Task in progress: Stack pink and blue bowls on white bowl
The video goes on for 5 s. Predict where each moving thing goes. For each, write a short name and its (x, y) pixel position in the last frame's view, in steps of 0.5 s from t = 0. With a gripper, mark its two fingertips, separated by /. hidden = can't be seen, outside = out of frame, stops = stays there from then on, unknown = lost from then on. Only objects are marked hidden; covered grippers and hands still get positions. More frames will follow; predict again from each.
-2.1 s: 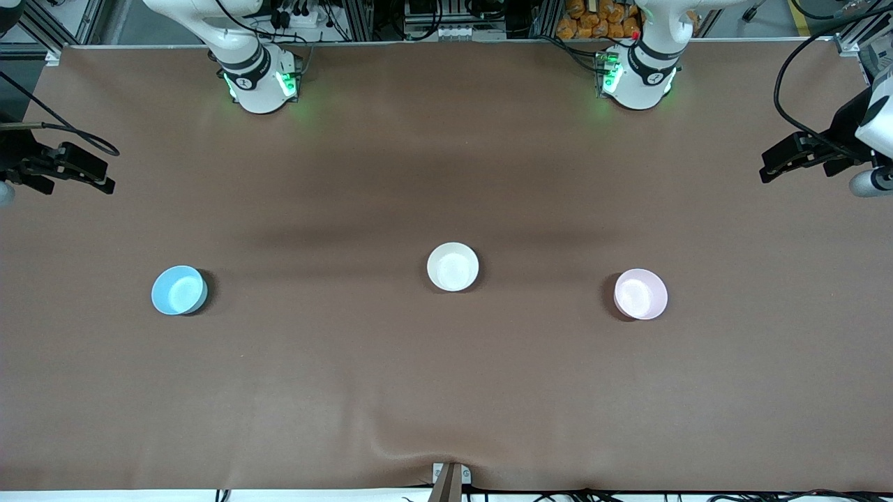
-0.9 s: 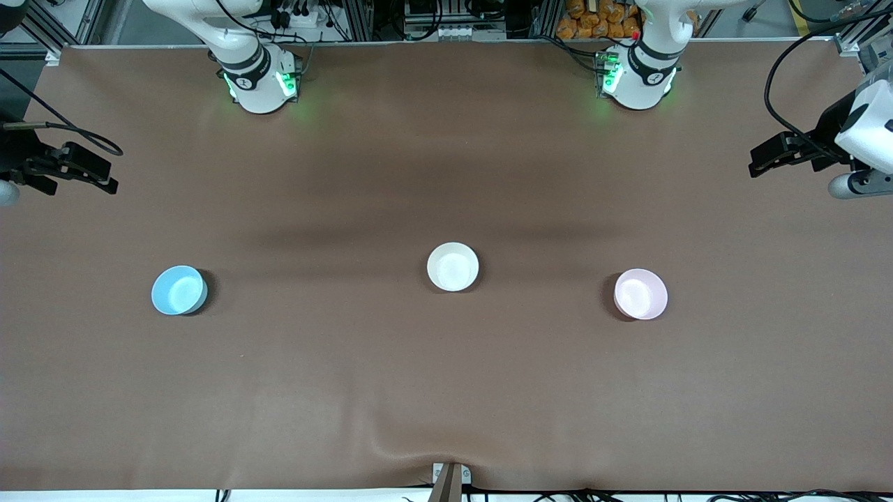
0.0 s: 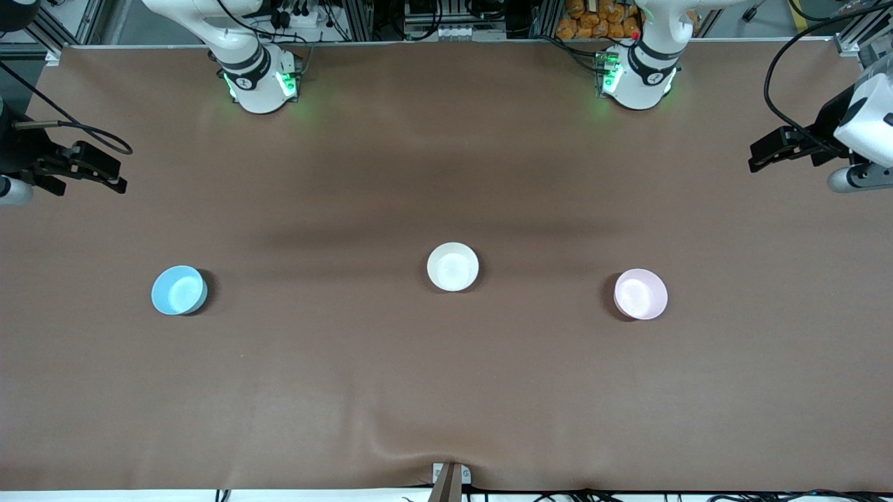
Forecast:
robot's left gripper: (753, 168)/(810, 161) (762, 166)/(819, 159) (767, 167)/(824, 160) (772, 168)/(829, 162) (771, 169)/(828, 163) (771, 172)/(828, 165) (772, 174)/(829, 169) (770, 183)/(826, 178) (738, 216)/(792, 214) (665, 277)/(707, 277) (640, 299)/(675, 299)

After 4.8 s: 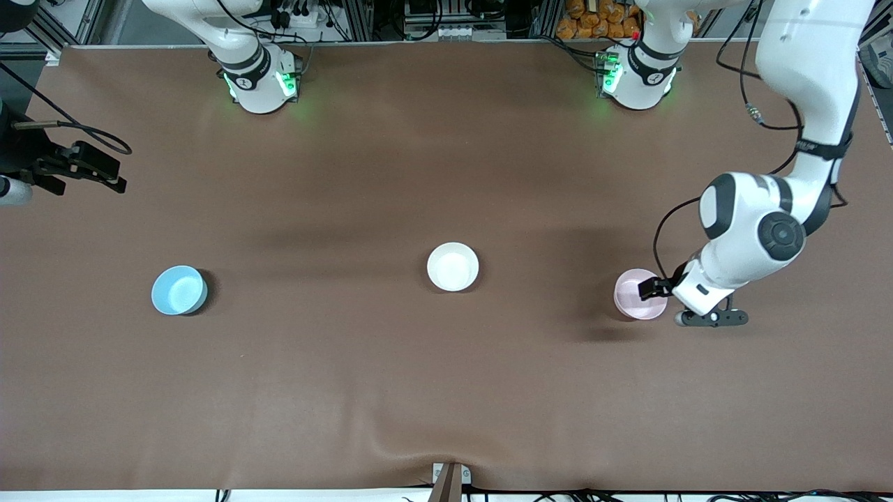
pink bowl: (640, 294) (640, 294) (640, 294) (647, 293) (636, 296) (540, 278) (462, 248) (459, 253) (456, 258) (452, 264) (452, 266)
robot's left gripper: (643, 297)/(681, 297) (643, 298)/(673, 297) (650, 293)/(674, 292) (667, 291)/(668, 291) (658, 294)/(659, 294) (563, 271)/(564, 271) (487, 244)/(488, 244) (484, 250)/(485, 250) (478, 251)/(479, 250) (475, 258)/(476, 258) (465, 264)/(492, 256)
robot's right gripper: (66, 190)/(122, 188) (66, 190)/(122, 188) (66, 190)/(122, 188) (66, 190)/(122, 188) (65, 190)/(122, 188) (65, 190)/(121, 188) (65, 190)/(121, 188) (78, 201)/(132, 199) (90, 211)/(141, 210) (90, 241)/(131, 244) (118, 283)/(155, 281)

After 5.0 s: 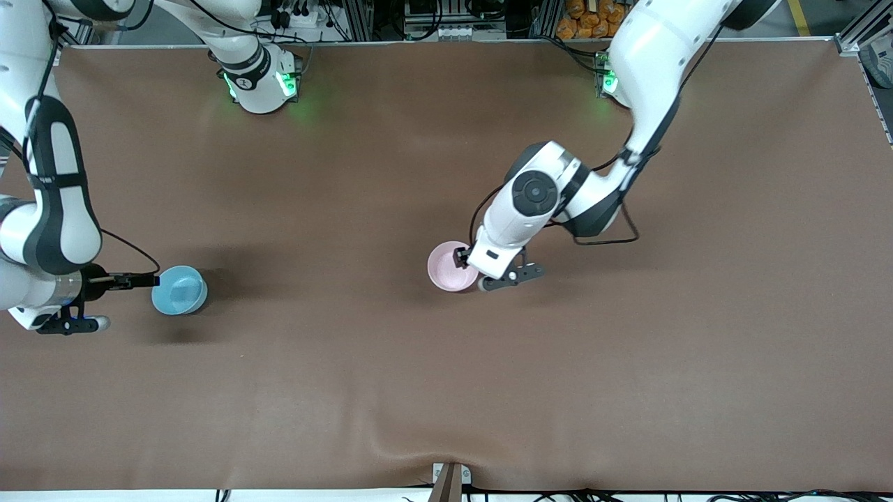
blue bowl: (179, 290) (180, 290) (194, 284) (208, 278) (274, 274) (344, 271) (413, 267) (447, 262) (452, 262) stops
robot's left gripper: (465, 264)/(492, 256) (561, 256)/(606, 245) (654, 222)/(705, 211) (704, 191)/(761, 183) (722, 191)/(779, 183) (726, 192)/(781, 185) (721, 197)/(775, 190) stops
robot's right gripper: (118, 283)/(155, 281) (137, 288)/(170, 285) (160, 281)/(167, 281) (185, 278)/(186, 278) (236, 278)/(236, 278) (325, 275)/(326, 275) (396, 259)/(397, 259) (426, 250)/(427, 250) (433, 251)/(434, 252) (427, 250)/(438, 257) (347, 262)/(380, 276)

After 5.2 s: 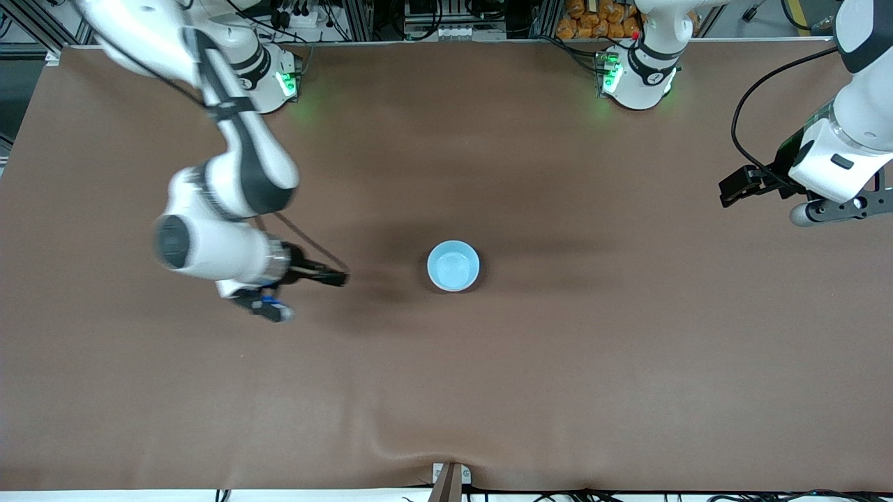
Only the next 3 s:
robot's left gripper: (725, 202)/(778, 194) (733, 205)/(786, 195) (733, 203)/(786, 194) (739, 189)/(794, 179) (737, 187)/(793, 180) (732, 185)/(788, 180) (739, 184)/(798, 180)
robot's right gripper: (310, 265)/(344, 278) (197, 253)/(234, 259) (134, 208)/(180, 210) (89, 183)/(141, 184) (89, 185)/(141, 186) (70, 178)/(125, 179) (67, 177)/(122, 177)

